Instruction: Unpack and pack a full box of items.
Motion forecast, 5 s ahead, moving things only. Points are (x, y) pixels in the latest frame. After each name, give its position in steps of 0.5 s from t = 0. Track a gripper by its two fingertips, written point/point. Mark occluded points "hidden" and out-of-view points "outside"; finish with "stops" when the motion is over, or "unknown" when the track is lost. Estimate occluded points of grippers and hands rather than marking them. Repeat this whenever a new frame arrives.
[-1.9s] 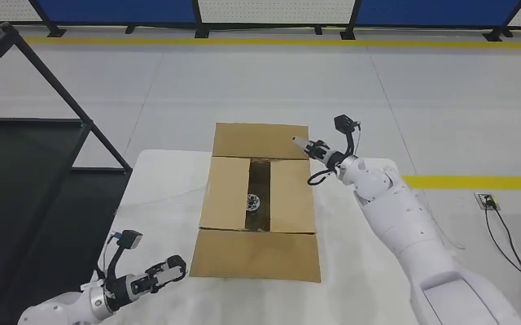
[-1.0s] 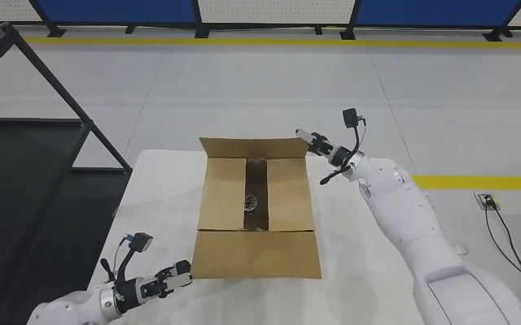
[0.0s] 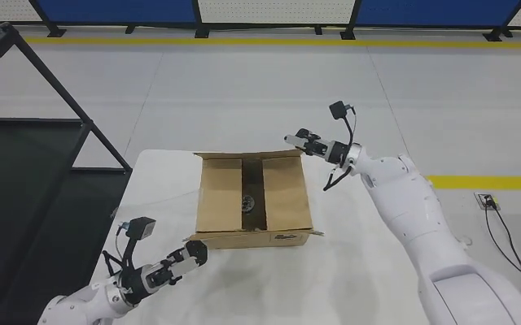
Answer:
robot's left gripper: (204, 246)/(194, 263) (209, 215)/(207, 224) (211, 200)/(219, 204) (219, 192)/(237, 194) (223, 188)/(245, 190) (178, 183)/(181, 178) (155, 196)/(153, 192) (155, 205)/(159, 197) (163, 210)/(170, 201) (178, 219)/(169, 198) (184, 205)/(165, 180)
robot's right gripper: (286, 139)/(297, 136) (281, 145)/(293, 145) (275, 147)/(289, 153) (271, 155)/(285, 169) (269, 164)/(283, 179) (278, 166)/(287, 181) (277, 167)/(287, 182) (276, 168)/(285, 183) (278, 172)/(287, 188) stops

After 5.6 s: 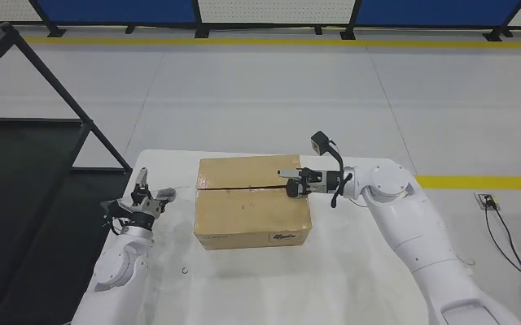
clear tape strip: (158, 194) (156, 180) (155, 176) (153, 175) (151, 173) (152, 167) (164, 159) (188, 154) (209, 154) (224, 158) (233, 164)
robot's left gripper: (171, 191)/(141, 168) (159, 179)/(123, 158) (158, 174)/(121, 151) (143, 173)/(98, 153) (129, 165)/(78, 150) (128, 155)/(73, 143) (149, 145)/(99, 131) (196, 146)/(165, 130) (218, 146)/(200, 131) (238, 147)/(232, 131) (256, 145)/(259, 128)
robot's right gripper: (279, 171)/(288, 187) (278, 172)/(287, 187) (278, 172)/(287, 188) (277, 172)/(286, 188) (278, 168)/(288, 186) (282, 165)/(292, 185) (283, 166)/(293, 187) (286, 164)/(294, 184) (288, 166)/(296, 187) (293, 164)/(300, 186) (298, 164)/(303, 186)

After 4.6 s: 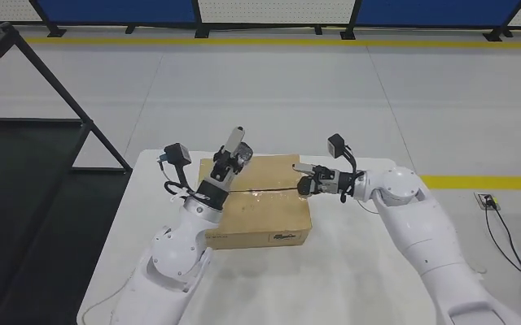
clear tape strip: (227, 159) (234, 165) (242, 171) (249, 176) (254, 182) (257, 187) (257, 190) stops
robot's left gripper: (242, 146)/(238, 129) (258, 146)/(263, 129) (269, 148)/(280, 132) (280, 153)/(296, 138) (290, 158)/(311, 143) (300, 162)/(324, 148) (304, 157)/(328, 144) (252, 134)/(252, 124) (126, 177)/(113, 172) (125, 192)/(100, 190) (126, 193)/(92, 189)
robot's right gripper: (294, 164)/(300, 186) (299, 163)/(304, 185) (319, 161)/(317, 183) (332, 166)/(327, 188) (339, 171)/(333, 193) (344, 173)/(336, 194) (346, 173)/(338, 193) (357, 172)/(342, 180) (354, 179)/(337, 180) (325, 155)/(311, 176) (292, 165)/(297, 186)

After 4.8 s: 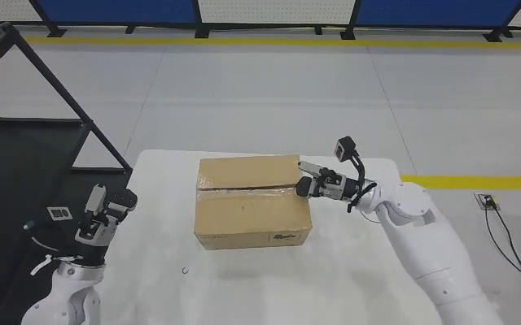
robot's left gripper: (128, 192)/(97, 188) (123, 194)/(87, 189) (119, 193)/(81, 187) (113, 192)/(72, 185) (103, 196)/(60, 190) (93, 206)/(44, 202) (82, 215)/(29, 214) (79, 220)/(26, 219) (90, 217)/(41, 215) (112, 211)/(69, 207) (127, 206)/(90, 198)
robot's right gripper: (301, 162)/(298, 186) (282, 170)/(292, 188) (268, 168)/(280, 186) (251, 168)/(265, 187) (231, 169)/(247, 188) (212, 169)/(230, 191) (197, 169)/(216, 192) (187, 170)/(205, 193) (193, 175)/(212, 195) (218, 167)/(235, 188) (245, 163)/(254, 186)

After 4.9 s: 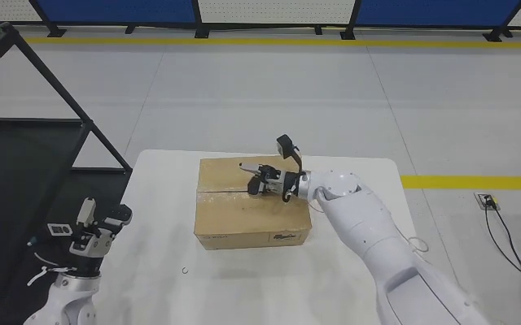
robot's left gripper: (124, 207)/(86, 200) (137, 203)/(104, 195) (144, 203)/(113, 194) (147, 203)/(117, 194) (146, 204)/(116, 195) (146, 203)/(115, 194) (147, 203)/(117, 193) (144, 202)/(114, 192) (141, 202)/(109, 192) (128, 204)/(92, 195) (111, 211)/(70, 204)
robot's right gripper: (241, 163)/(250, 186) (270, 160)/(273, 183) (301, 160)/(294, 182) (319, 167)/(308, 189) (323, 164)/(312, 188) (312, 163)/(307, 189) (313, 159)/(309, 187) (307, 156)/(299, 181) (287, 159)/(286, 186) (252, 162)/(260, 188) (219, 166)/(237, 191)

